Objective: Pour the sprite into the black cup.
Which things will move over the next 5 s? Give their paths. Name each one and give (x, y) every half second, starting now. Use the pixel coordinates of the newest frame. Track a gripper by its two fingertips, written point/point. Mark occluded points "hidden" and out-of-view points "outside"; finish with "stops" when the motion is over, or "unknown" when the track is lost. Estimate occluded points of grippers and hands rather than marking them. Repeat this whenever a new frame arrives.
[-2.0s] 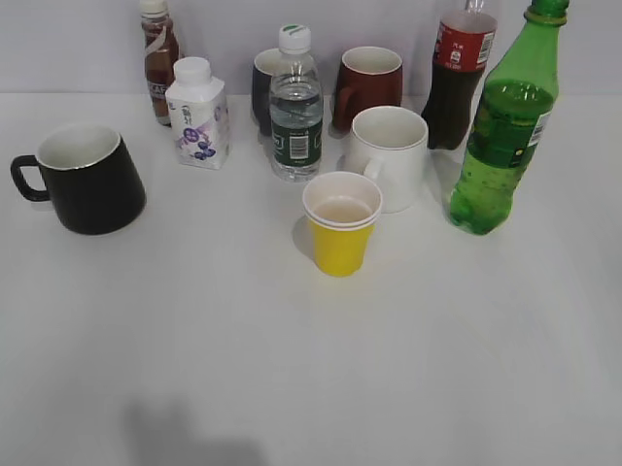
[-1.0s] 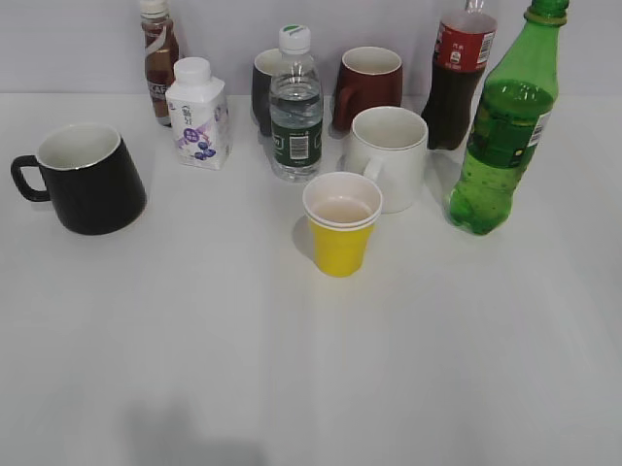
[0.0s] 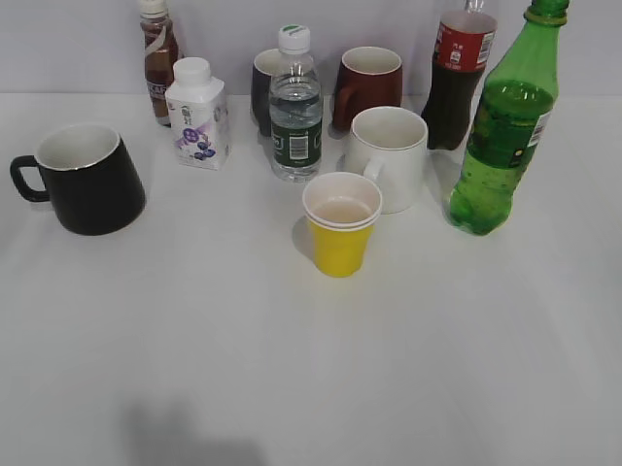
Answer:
black mug: (86, 180) (86, 180) (86, 180) (86, 179) (95, 179) (84, 143) (74, 114) (99, 120) (147, 147) (193, 172) (206, 150)
green Sprite bottle: (506, 122) (506, 122) (506, 122) (506, 122) (506, 122) (506, 122) (506, 122) (497, 109) (480, 87) (462, 66) (391, 52)
robot's left gripper: outside outside outside/(18, 191) (22, 175)/(47, 175) (43, 155)/(47, 156) (34, 111)/(39, 112) (12, 68)/(17, 69) (10, 62)/(15, 64) (60, 85)/(65, 87) (149, 108)/(154, 111) (160, 89)/(165, 92)
robot's right gripper: outside outside outside outside outside outside (533, 155)/(597, 136) (468, 137)/(524, 126) (481, 117)/(519, 102) (418, 79)/(447, 33) (388, 77)/(398, 21)

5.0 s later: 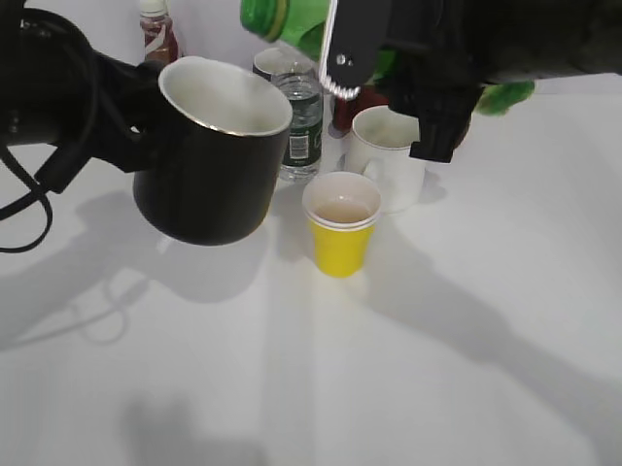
black mug: (206, 150) (204, 160) (203, 158) (200, 151) (200, 153) (199, 155) (200, 156) (175, 146) (130, 139) (116, 157) (120, 173)
green Sprite bottle: (391, 52) (368, 40) (373, 23) (373, 23) (371, 24) (368, 25) (365, 46) (431, 71) (533, 95) (544, 126) (548, 121)
robot's left gripper: (160, 89)/(165, 92) (158, 98)/(163, 101) (158, 99)/(163, 102) (151, 93)/(156, 96) (151, 94)/(155, 97) (150, 95)/(155, 98) (150, 96)/(155, 99) (148, 88)/(153, 91) (62, 98)/(67, 99) (76, 167)/(80, 168) (71, 168)/(88, 168)
robot's right gripper: (388, 77)/(398, 21) (380, 52)/outside (385, 33)/outside (385, 38)/outside (381, 36)/outside (382, 35)/outside (376, 60)/(374, 3) (379, 60)/(414, 21) (498, 111)/(540, 99) (496, 121)/(538, 110) (496, 120)/(538, 109)

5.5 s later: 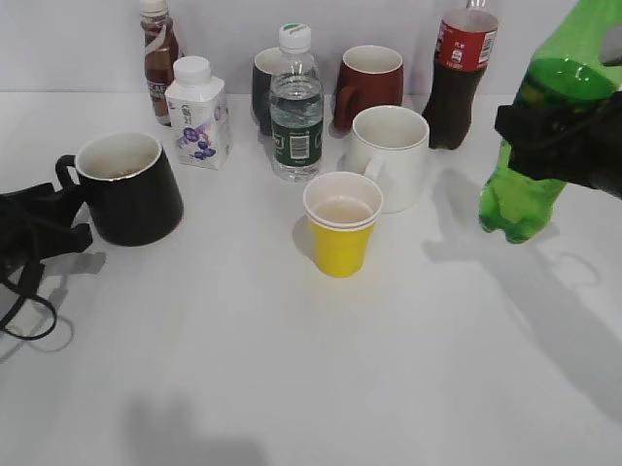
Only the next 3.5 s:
green Sprite bottle: (552, 116) (565, 129) (553, 138) stops
robot's left gripper: (55, 192)/(80, 193) (16, 196)/(43, 197) outside/(25, 174) outside outside stops
robot's right gripper: (511, 112)/(554, 105) (521, 135)/(563, 132) (512, 118)/(580, 109) outside outside stops

